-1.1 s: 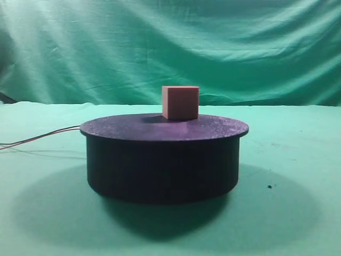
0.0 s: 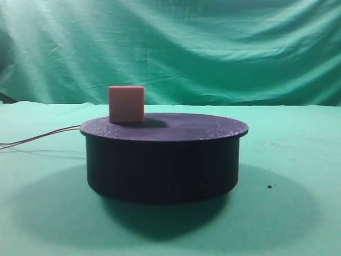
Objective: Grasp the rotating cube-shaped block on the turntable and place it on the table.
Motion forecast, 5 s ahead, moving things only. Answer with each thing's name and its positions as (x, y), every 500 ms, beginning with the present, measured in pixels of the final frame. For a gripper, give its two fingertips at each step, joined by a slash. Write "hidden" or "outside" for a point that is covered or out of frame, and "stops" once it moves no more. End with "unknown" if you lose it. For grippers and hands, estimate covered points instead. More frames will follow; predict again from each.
pink cube block: (127, 104) (127, 107) (132, 110) (165, 111) (195, 110) (209, 96) (226, 74) (321, 110) (319, 158) stops
robot gripper: outside outside outside outside (225, 15)/(295, 45) (179, 52)/(250, 72) (207, 76)/(241, 75) (302, 114)/(339, 110) (288, 146)/(340, 144) outside outside

